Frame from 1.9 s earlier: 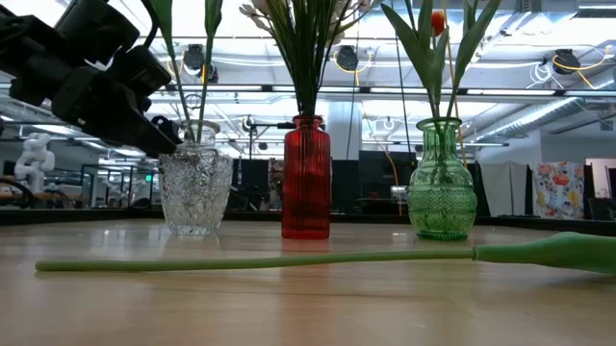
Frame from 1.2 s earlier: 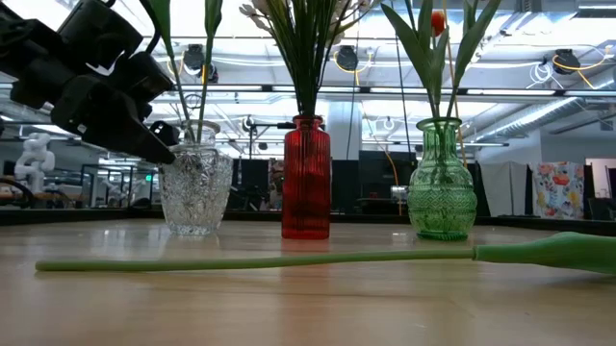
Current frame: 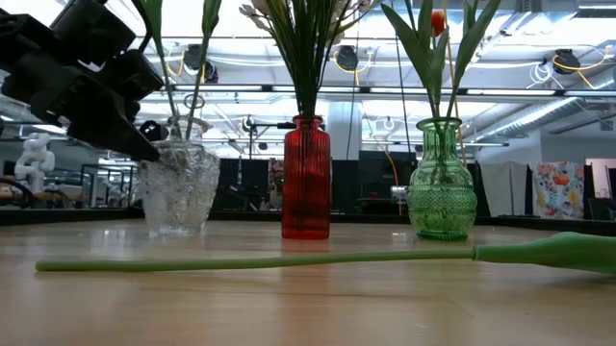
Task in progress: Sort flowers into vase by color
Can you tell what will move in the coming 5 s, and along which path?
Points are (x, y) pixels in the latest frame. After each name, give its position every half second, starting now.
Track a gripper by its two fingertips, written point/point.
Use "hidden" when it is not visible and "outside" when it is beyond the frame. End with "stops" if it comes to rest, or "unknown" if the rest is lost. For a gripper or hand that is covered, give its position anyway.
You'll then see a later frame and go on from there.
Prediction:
clear glass vase: (179, 177) (172, 175) (164, 174) (155, 175) stops
robot's left gripper: (182, 167)/(156, 157) (171, 169)/(139, 158) (160, 167)/(125, 154) (155, 164)/(117, 152) (161, 164)/(120, 150) (155, 157)/(113, 141) (149, 144)/(116, 118) (128, 110)/(105, 80) (28, 91)/(4, 64) (33, 113)/(16, 97) (94, 175)/(92, 173)

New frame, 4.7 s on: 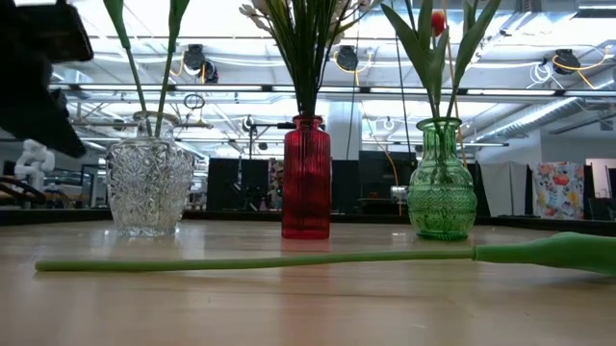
robot's left gripper: (81, 149)/(76, 143) (97, 181)/(96, 181) (108, 180)/(107, 180) (110, 182)/(108, 181) outside outside (15, 35)/outside (27, 33)/(2, 15) (30, 34)/(6, 16) outside outside
robot's right gripper: outside outside outside outside outside outside (425, 164)/(395, 161) (447, 285)/(421, 258) (468, 291)/(466, 289) (600, 147)/(599, 147) outside

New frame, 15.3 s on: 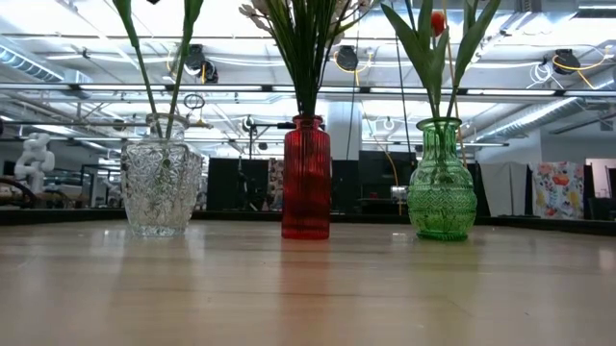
blue tulip with green stem: (192, 21) (194, 31) (194, 42) (195, 50) (195, 55) (193, 63) (186, 73) (184, 82) (185, 89) (187, 95) (188, 99)
robot's left gripper: outside (209, 5)/(209, 4) (209, 28)/(209, 27) (206, 39)/(206, 37) (204, 46)/(204, 45) (202, 55)/(202, 52) (191, 69)/(191, 66) (191, 79)/(191, 76) (189, 78)/(189, 74) (193, 54)/(194, 34) outside

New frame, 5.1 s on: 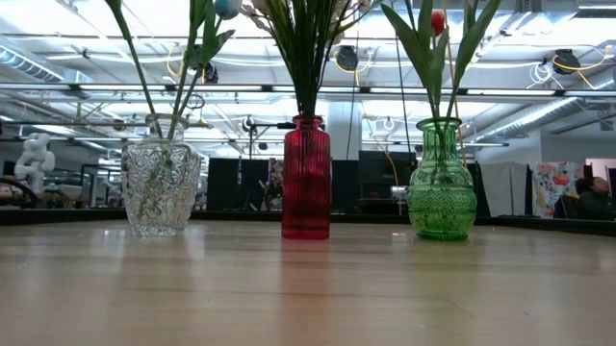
robot's left gripper: outside outside outside (190, 43)/(190, 29) (205, 17)/outside (214, 14)/outside (214, 9)/(214, 3) outside (192, 6)/(191, 1) (180, 8)/outside (172, 1)/outside

